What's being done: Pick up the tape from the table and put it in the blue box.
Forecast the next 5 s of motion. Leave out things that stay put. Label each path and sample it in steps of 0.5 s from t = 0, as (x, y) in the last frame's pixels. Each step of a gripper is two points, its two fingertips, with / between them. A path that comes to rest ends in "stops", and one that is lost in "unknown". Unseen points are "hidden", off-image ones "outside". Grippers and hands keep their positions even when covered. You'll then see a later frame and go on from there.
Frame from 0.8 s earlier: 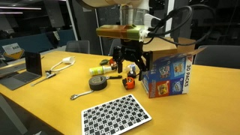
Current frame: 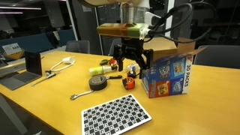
black tape roll: (98, 83) (98, 83) (98, 83) (98, 83) (98, 83) (98, 83) (98, 83) (99, 84) (100, 83) (100, 79) (108, 57)
gripper: (141, 78)/(122, 72) (122, 73)/(110, 66) (101, 69)/(96, 62) (100, 75)/(95, 69) (98, 82)/(93, 76) (96, 84)/(91, 78) (101, 87)/(95, 81) (106, 91)/(101, 86) (105, 90)/(103, 88) (105, 84)/(103, 82) (110, 61)/(107, 60)

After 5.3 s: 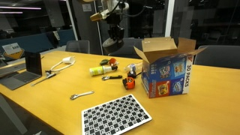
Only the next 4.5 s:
black tape roll: (113, 45) (139, 20) (161, 28) hidden hidden hidden hidden hidden hidden hidden
blue cardboard snack box: (166, 70) (166, 70) (166, 70) (168, 71) (170, 72) (172, 73) stops
gripper: (120, 46)/(117, 46) (150, 12)/(146, 14) (176, 24)/(171, 25) (181, 51)/(176, 51) (182, 53)/(172, 53) (180, 42)/(167, 44) (151, 10)/(137, 16) (118, 11)/(102, 17) (115, 24)/(97, 30) (120, 38)/(101, 40)

